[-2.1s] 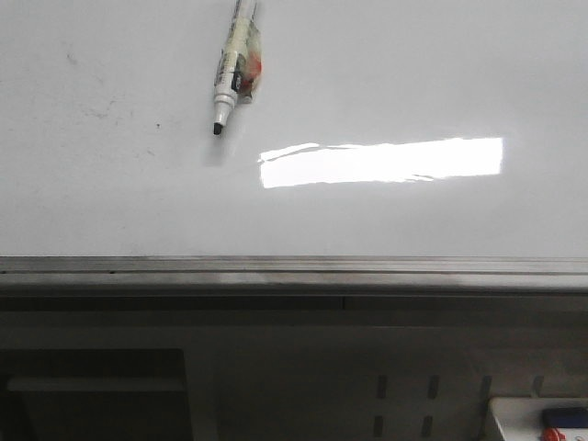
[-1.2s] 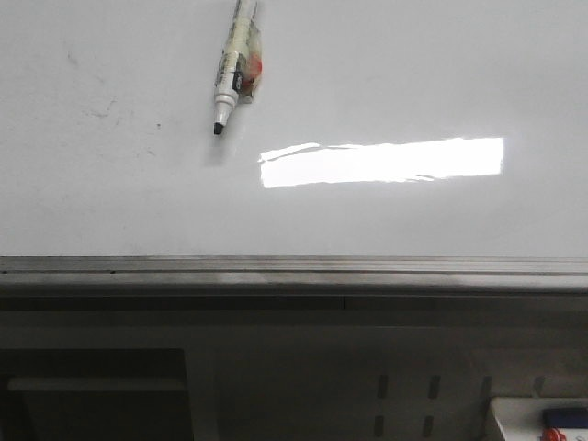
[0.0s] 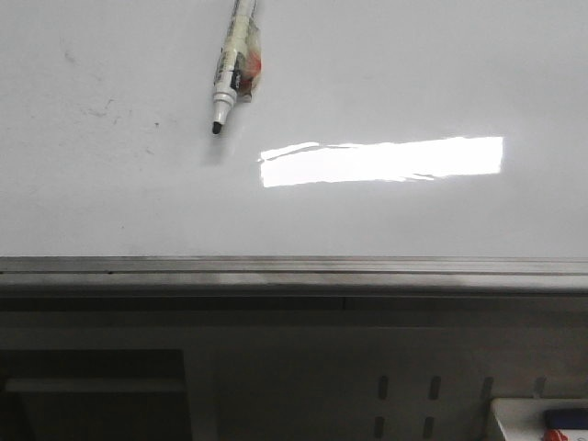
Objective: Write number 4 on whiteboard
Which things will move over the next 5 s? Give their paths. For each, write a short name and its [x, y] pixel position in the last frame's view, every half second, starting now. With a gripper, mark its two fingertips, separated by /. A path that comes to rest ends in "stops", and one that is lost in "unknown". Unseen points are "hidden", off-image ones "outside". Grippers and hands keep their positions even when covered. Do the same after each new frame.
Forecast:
white marker with taped red magnet: [238, 42] [238, 42] [238, 42] [238, 44] [248, 78] [283, 184] [322, 186] [360, 101] [367, 71] [363, 69] [356, 68]
left gripper: outside outside [147, 42]/[103, 73] [227, 15]/[207, 80] [256, 43]/[254, 119] [222, 207]/[234, 204] [236, 249]/[243, 193] [288, 170]/[287, 113] [308, 142]/[307, 84] [308, 139]/[308, 81] [308, 72]/[301, 33]
right gripper: outside outside outside outside outside outside outside [505, 37]/[496, 0] [436, 52]/[421, 12] [394, 64]/[380, 24] [383, 61]/[372, 22]

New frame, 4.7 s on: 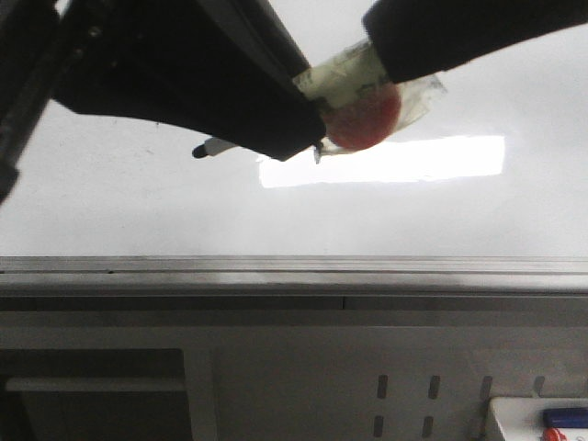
white marker with taped red magnet: [360, 73] [354, 64] [418, 75] [447, 90] [429, 85] [399, 109] [383, 144] [459, 111] [481, 39] [456, 63] [428, 46]
left gripper: [305, 141]/[305, 83] [311, 26]/[299, 0] outside outside outside outside outside outside outside outside outside
right gripper: [390, 66]/[377, 28] [379, 57]/[369, 18] [448, 76]/[437, 40] [466, 93]/[462, 69] [441, 87]/[437, 65] [406, 110]/[402, 89] [393, 145]/[388, 123] [476, 108]/[471, 86] [503, 33]/[497, 24] [476, 57]/[471, 39] [443, 39]/[438, 16]

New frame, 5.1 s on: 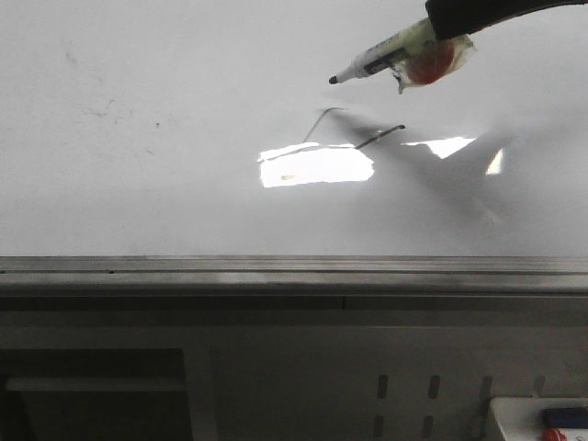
white marker with taped red magnet: [423, 38] [428, 70] [419, 78] [419, 199] [336, 133] [253, 66] [170, 0] [147, 0] [141, 0] [168, 0] [172, 35]
left gripper: outside outside outside outside outside outside [41, 23]/[41, 0] [105, 67]/[100, 13] [132, 85]/[126, 18] [197, 61]/[169, 51] [193, 33]/[198, 102]
right gripper: [437, 30]/[432, 7] [443, 64]/[438, 42] [434, 73]/[429, 50] [435, 195]/[429, 171] outside outside outside outside outside outside outside

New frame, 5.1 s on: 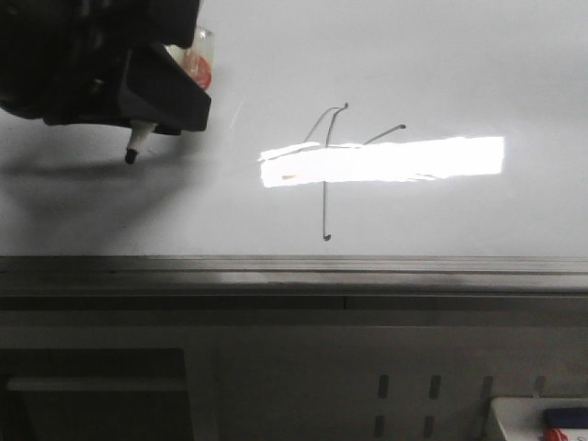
white marker with taped red magnet: [172, 44] [187, 63] [203, 83] [212, 142] [214, 154] stops
left gripper: [188, 28]/[202, 112] [222, 56]/[216, 124] [255, 85]/[230, 136] [261, 60]/[257, 121] [232, 15]/[246, 84] outside outside outside outside outside outside

